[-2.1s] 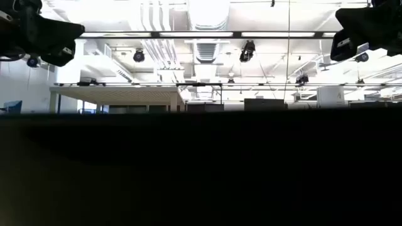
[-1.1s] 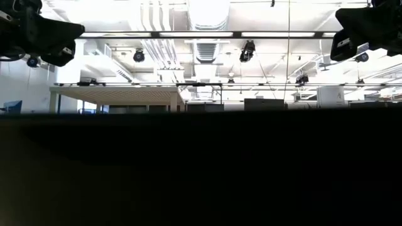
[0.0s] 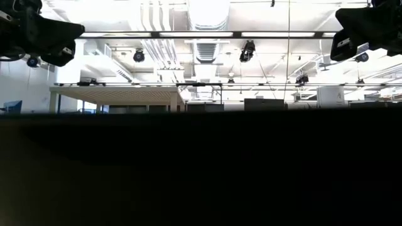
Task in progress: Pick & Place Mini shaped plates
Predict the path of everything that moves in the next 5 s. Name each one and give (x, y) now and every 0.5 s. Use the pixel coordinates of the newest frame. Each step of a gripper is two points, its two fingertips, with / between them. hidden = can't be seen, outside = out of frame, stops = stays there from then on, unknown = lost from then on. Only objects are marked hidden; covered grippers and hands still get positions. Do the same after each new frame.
robot's left gripper: (81, 35)/(81, 35) (81, 35)/(81, 35) (81, 35)/(81, 35) (81, 35)/(81, 35) (81, 35)/(81, 35) (81, 35)/(81, 35) (81, 26)/(81, 26) (86, 46)/(86, 46) (64, 70)/(64, 70) (46, 92)/(46, 92) (28, 102)/(24, 97)
robot's right gripper: (337, 14)/(337, 14) (337, 14)/(337, 14) (337, 14)/(337, 14) outside outside (316, 22)/(316, 22) (302, 18)/(302, 18) (296, 10)/(296, 10) (296, 15)/(296, 15) (296, 19)/(296, 19) (296, 19)/(296, 19)

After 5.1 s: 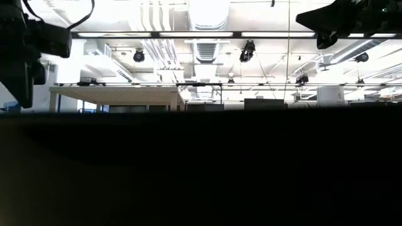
larger dark mini plate: hidden hidden hidden hidden (26, 113) (71, 74) (88, 68) (95, 72) (103, 76) (103, 78) (101, 79)
robot's left gripper: (22, 105)/(18, 101) outside (1, 137)/outside outside (19, 123)/(19, 123) (84, 66)/(84, 66) (114, 50)/(114, 50) (101, 67)/(101, 67) (97, 73)/(97, 73) (96, 73)/(96, 73) (94, 75)/(94, 75)

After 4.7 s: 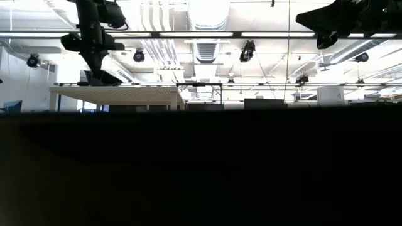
robot's left gripper: (96, 74)/(96, 74) (94, 75)/(94, 75) (92, 75)/(95, 76) (95, 69)/(97, 69) (107, 46)/(107, 46) (100, 57)/(100, 57) (98, 95)/(98, 95) (97, 113)/(99, 113) (99, 136)/(102, 137) (103, 143)/(105, 144) (104, 145)/(106, 146)
robot's right gripper: (296, 19)/(296, 19) (296, 19)/(296, 19) (296, 19)/(296, 19) (296, 13)/(296, 13) (280, 5)/(280, 5) (270, 11)/(270, 11) stops

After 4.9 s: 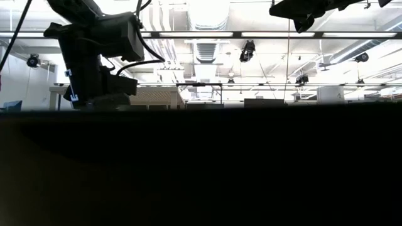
small square mini plate: hidden hidden hidden (133, 82) (150, 56) (140, 70) (135, 81) (134, 86) hidden hidden hidden
robot's left gripper: (103, 145)/(105, 146) (104, 150)/(106, 151) (115, 135)/(115, 135) (133, 75)/(133, 75) (145, 52)/(145, 52) (133, 66)/(133, 66) (129, 76)/(129, 76) (131, 83)/(131, 83) (130, 83)/(132, 83) (134, 80)/(136, 81) (152, 74)/(152, 74)

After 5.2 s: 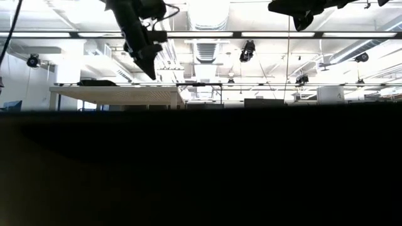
robot's left gripper: (153, 79)/(153, 79) (150, 90)/(150, 90) (154, 67)/(154, 67) (143, 37)/(143, 37) (121, 49)/(121, 49) (114, 48)/(114, 48) stops
robot's right gripper: (268, 8)/(268, 8) (268, 5)/(268, 5) (268, 6)/(268, 6) (270, 14)/(270, 14) (270, 31)/(270, 32) (280, 79)/(280, 79) (294, 104)/(294, 104) (295, 111)/(299, 113) (301, 134)/(308, 135) (296, 143)/(302, 143) (293, 142)/(299, 143)

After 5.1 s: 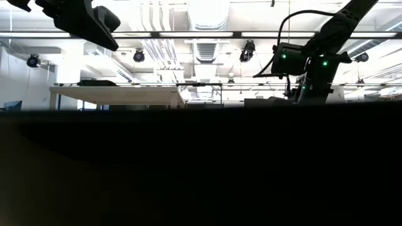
flat dark mini plate: hidden hidden hidden hidden hidden (207, 75) (193, 74) (178, 75) (175, 78) (172, 81) (169, 84)
robot's left gripper: (114, 47)/(114, 47) (112, 52)/(112, 52) (111, 51)/(111, 51) (112, 50)/(112, 50) (112, 49)/(112, 49) (112, 45)/(112, 45) (110, 35)/(110, 35) (119, 37)/(119, 37) (121, 34)/(121, 34) (119, 29)/(119, 29) (119, 29)/(119, 29)
robot's right gripper: (293, 142)/(299, 143) (294, 144)/(300, 145) (294, 149)/(296, 149) (284, 130)/(284, 130) (254, 94)/(254, 94) (215, 77)/(215, 77) (188, 72)/(188, 72) (181, 70)/(181, 70) (175, 81)/(175, 81) (174, 84)/(174, 85) (172, 84)/(172, 84)

